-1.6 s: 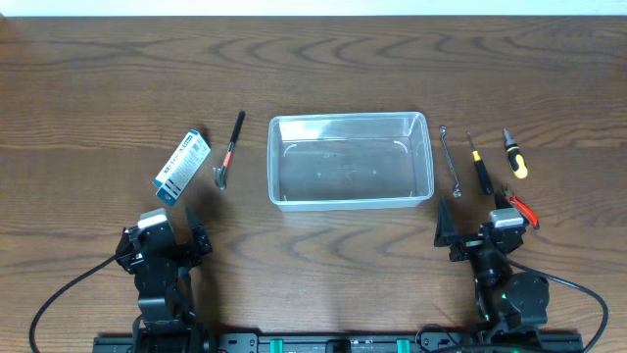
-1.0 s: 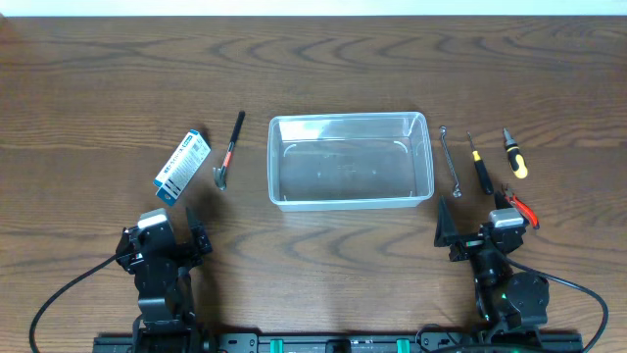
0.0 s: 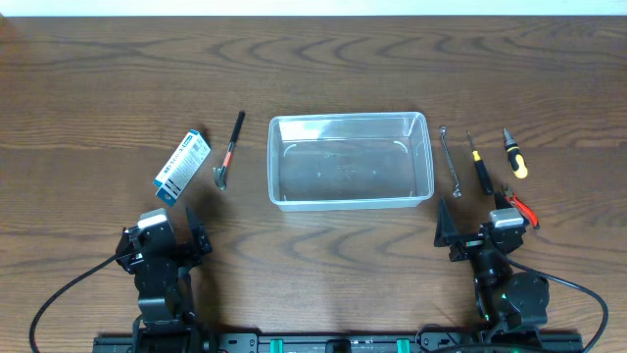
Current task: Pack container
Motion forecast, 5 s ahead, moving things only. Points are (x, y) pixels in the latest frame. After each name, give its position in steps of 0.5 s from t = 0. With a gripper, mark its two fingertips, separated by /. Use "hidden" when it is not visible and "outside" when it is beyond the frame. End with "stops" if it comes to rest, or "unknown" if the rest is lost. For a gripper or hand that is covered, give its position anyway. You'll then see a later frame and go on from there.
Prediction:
robot's left gripper: (136, 228)/(186, 212) (136, 228)/(186, 212) (138, 225)/(188, 209) (140, 179)/(198, 175) (158, 114)/(213, 117) (194, 138)/(226, 139) (208, 165)/(230, 165) (220, 167)/(242, 170) (213, 166)/(236, 169) (215, 171)/(237, 175) (216, 181)/(238, 185)

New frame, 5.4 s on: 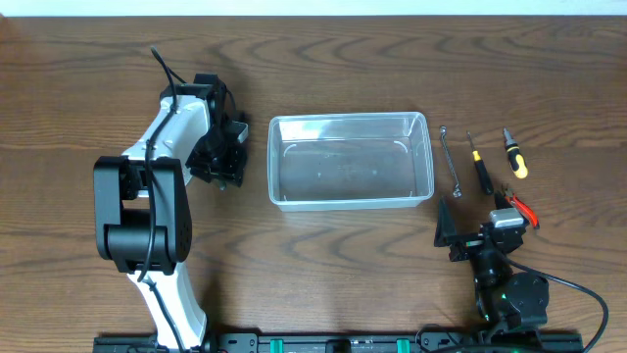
small hammer with black and orange handle: (229, 151) (230, 151) (231, 151) (231, 150) (236, 114) (241, 70) (306, 76) (363, 118) (356, 143) (349, 161) (348, 164)
robot's left gripper: (217, 181)/(239, 185) (219, 182)/(229, 184) (220, 182)/(226, 184) (222, 189)/(225, 189) (221, 173)/(224, 174) (210, 114)/(213, 114) (287, 131)/(290, 133) (321, 155)/(322, 158) (317, 182)/(318, 185) stops

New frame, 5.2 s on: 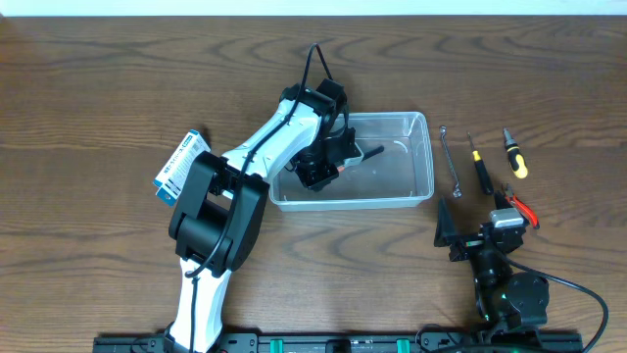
robot's left gripper: (317, 187)/(319, 189) (302, 169)/(323, 201) (295, 145)/(321, 177) (281, 133)/(309, 166) (261, 73)/(304, 108) (143, 92)/(198, 110) (155, 137)/(200, 149) (168, 154)/(208, 164) (172, 155)/(204, 162) (178, 162)/(202, 166) (190, 173)/(196, 174)

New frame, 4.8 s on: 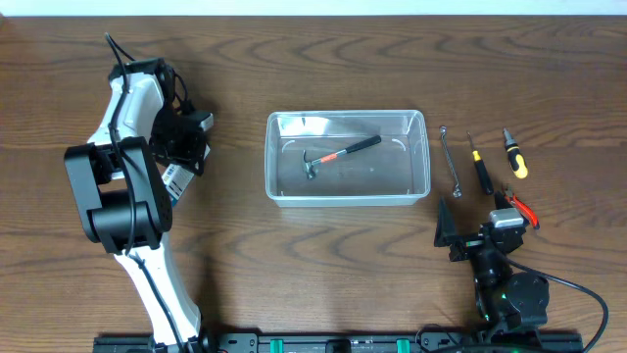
white and blue box: (183, 169) (178, 143) (187, 117) (260, 104) (343, 140) (353, 168) (351, 173) (348, 171) (346, 164) stops
robot's left gripper: (187, 172)/(199, 174) (190, 170)/(195, 171) (173, 113)/(178, 114) (277, 109)/(281, 113) (353, 141)/(355, 146) (351, 173)/(354, 179) (345, 178)/(347, 183) (338, 144)/(351, 175) (273, 66)/(312, 110) (81, 74)/(145, 72) (73, 80)/(137, 74)

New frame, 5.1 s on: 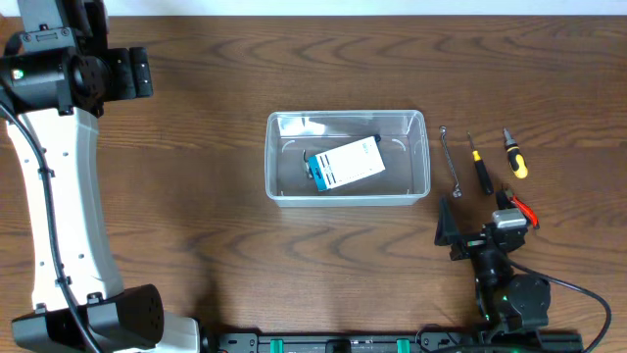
small silver wrench: (450, 162) (450, 162) (450, 162) (450, 162) (450, 162) (450, 162) (450, 162) (450, 162) (450, 162) (455, 162) (465, 146)
robot's right gripper: (444, 198)/(496, 191) (491, 156)/(554, 161) (480, 114)/(537, 111) (473, 137)/(509, 133) (452, 154)/(484, 148) (446, 181)/(476, 175) (441, 175)/(471, 169) (434, 179)/(463, 174) (441, 171)/(455, 169) (460, 170)/(460, 170) (466, 157)/(466, 157)

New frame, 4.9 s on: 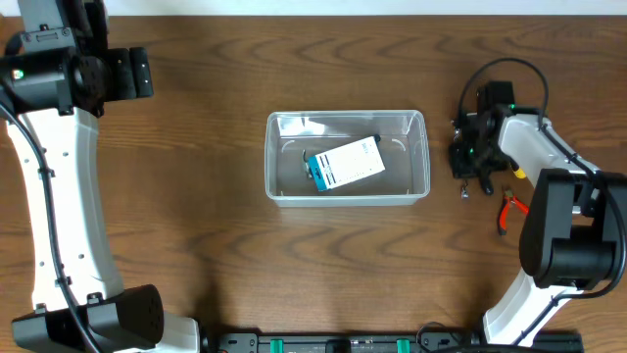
small silver wrench: (460, 162) (465, 98) (402, 102) (364, 133) (356, 167) (355, 178) (351, 185) (348, 193) stops
robot's right gripper: (462, 170)/(462, 170) (475, 94)/(475, 94) (393, 113)/(393, 113) (353, 145)/(353, 145) (358, 179)/(358, 179) (356, 194)/(359, 172) (344, 172)/(357, 142) (455, 111)/(483, 99) (474, 139)/(502, 132) (470, 159)/(497, 152) (479, 166)/(504, 161)

